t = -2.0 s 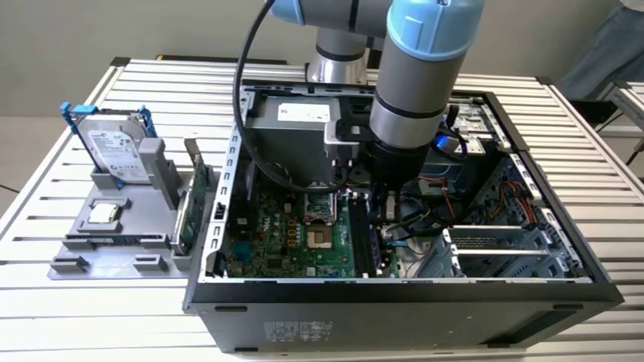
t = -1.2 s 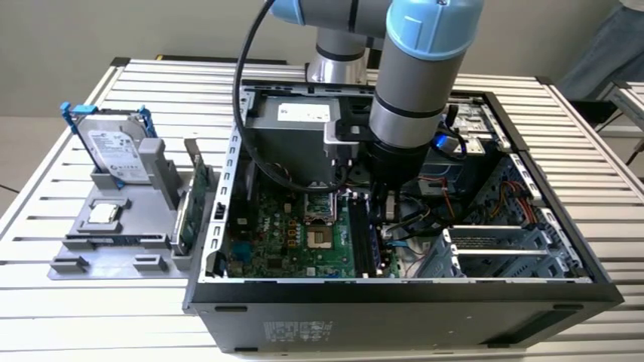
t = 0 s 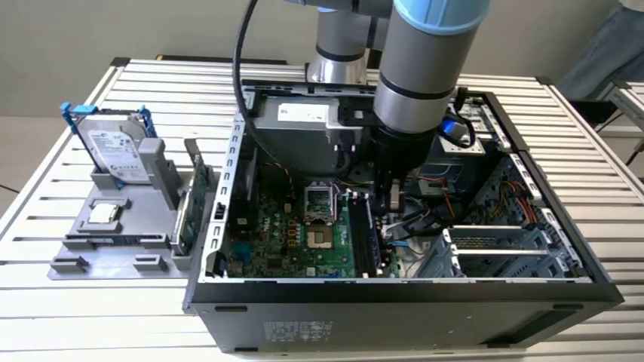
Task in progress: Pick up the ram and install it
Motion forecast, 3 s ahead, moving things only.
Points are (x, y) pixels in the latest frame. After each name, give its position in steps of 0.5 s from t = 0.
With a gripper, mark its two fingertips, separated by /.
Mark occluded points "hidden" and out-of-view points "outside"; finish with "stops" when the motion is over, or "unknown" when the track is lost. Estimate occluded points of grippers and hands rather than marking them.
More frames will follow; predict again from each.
gripper: (379, 212)/(379, 212) (381, 205)/(381, 205) (384, 198)/(384, 198) (386, 192)/(386, 192) (388, 186)/(388, 186) (390, 179)/(390, 179) (392, 173)/(392, 173)

